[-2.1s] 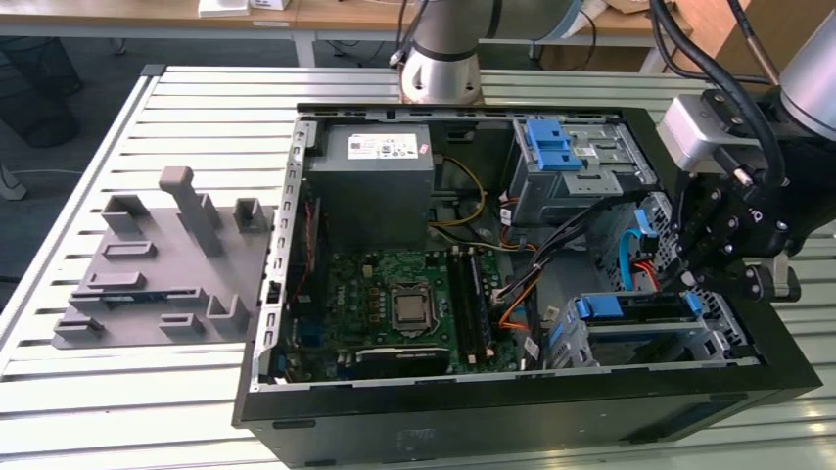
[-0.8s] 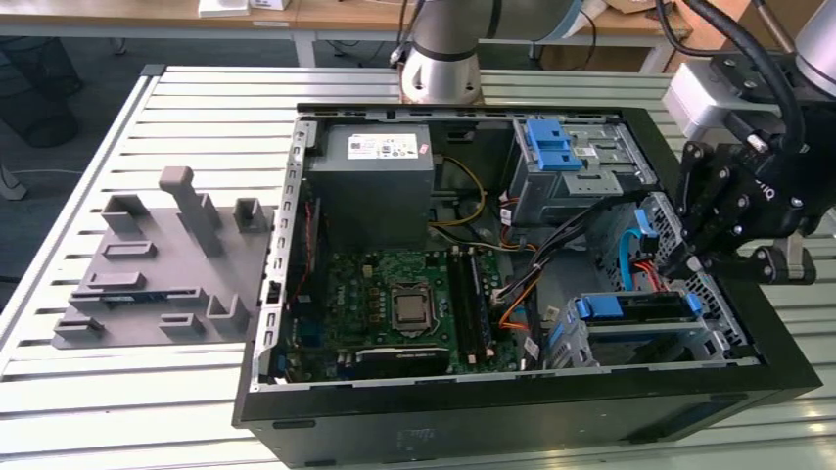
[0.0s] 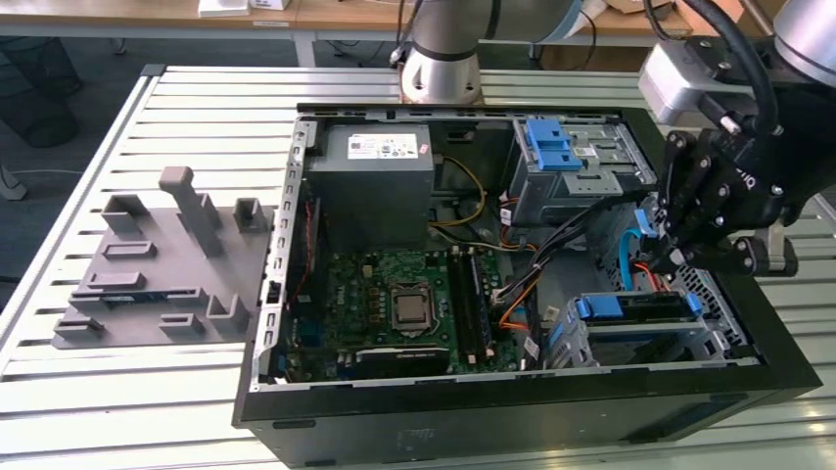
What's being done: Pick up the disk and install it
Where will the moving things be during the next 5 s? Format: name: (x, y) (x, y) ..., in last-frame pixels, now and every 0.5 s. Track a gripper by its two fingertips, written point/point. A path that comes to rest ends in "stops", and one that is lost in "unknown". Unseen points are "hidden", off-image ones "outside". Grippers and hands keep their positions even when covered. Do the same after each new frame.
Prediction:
gripper: (658, 268)/(658, 269) (663, 252)/(664, 252) (661, 242)/(662, 242) (659, 240)/(659, 240) (651, 231)/(654, 238) (645, 226)/(652, 240) (642, 228)/(648, 242) (638, 236)/(645, 249) (638, 241)/(643, 253) stops

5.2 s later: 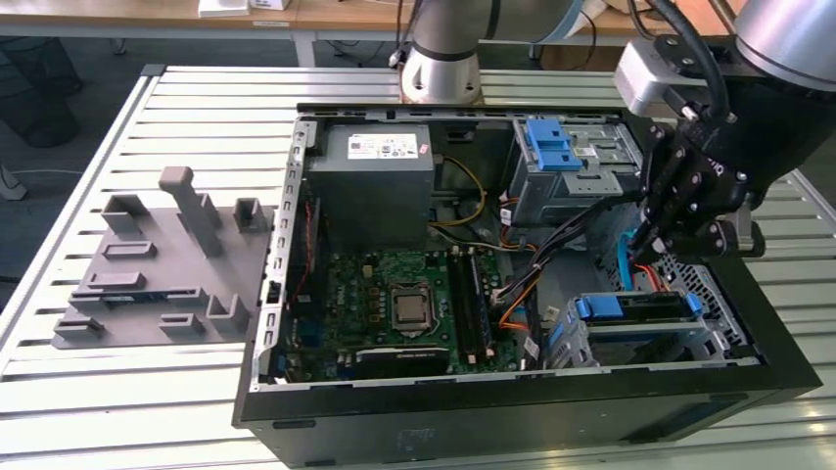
gripper: (640, 250)/(643, 256) (639, 258)/(642, 265) (637, 268)/(639, 275) (635, 274)/(638, 280) (637, 280)/(640, 286) (635, 277)/(637, 283) (636, 281)/(638, 287) (638, 284)/(640, 290) (641, 285)/(643, 292) stops

